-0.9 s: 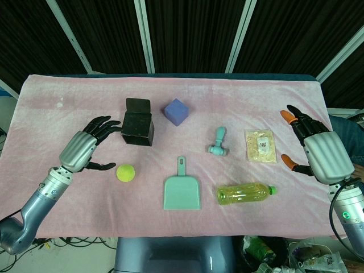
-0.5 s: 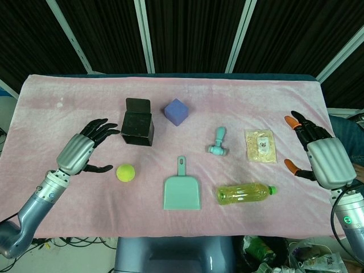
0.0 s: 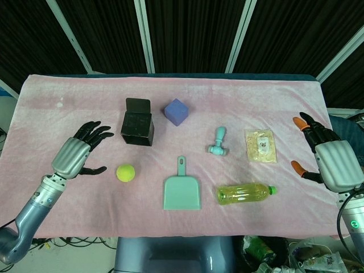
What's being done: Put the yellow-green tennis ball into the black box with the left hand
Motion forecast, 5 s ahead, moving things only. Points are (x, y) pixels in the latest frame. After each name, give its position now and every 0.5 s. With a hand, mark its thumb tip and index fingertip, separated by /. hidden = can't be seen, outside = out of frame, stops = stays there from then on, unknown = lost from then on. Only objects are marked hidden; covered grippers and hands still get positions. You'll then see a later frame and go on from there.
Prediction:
yellow-green tennis ball: (126, 173) (126, 173) (126, 173) (126, 173) (126, 173) (126, 173) (126, 172) (126, 169) (126, 158) (132, 145) (136, 137)
left robot hand: (106, 168)/(114, 134) (55, 181)/(55, 146) (60, 183)/(63, 163) (74, 183)/(78, 178) (111, 181)/(112, 179) (125, 189)/(124, 187) (126, 188)/(126, 187) (126, 184)/(125, 182) (130, 172)/(130, 170) (137, 159)/(136, 157) (143, 150)/(142, 148)
right robot hand: (292, 162)/(293, 118) (316, 188)/(320, 146) (319, 201)/(323, 162) (318, 210)/(321, 173) (317, 211)/(320, 174) (317, 211)/(320, 175) (317, 210)/(321, 174) stops

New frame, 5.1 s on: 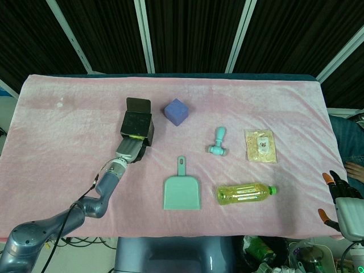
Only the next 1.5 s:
left robot hand: (144, 148)/(143, 147) (146, 147)/(145, 145) (139, 158)/(139, 155) (120, 176)/(125, 168)

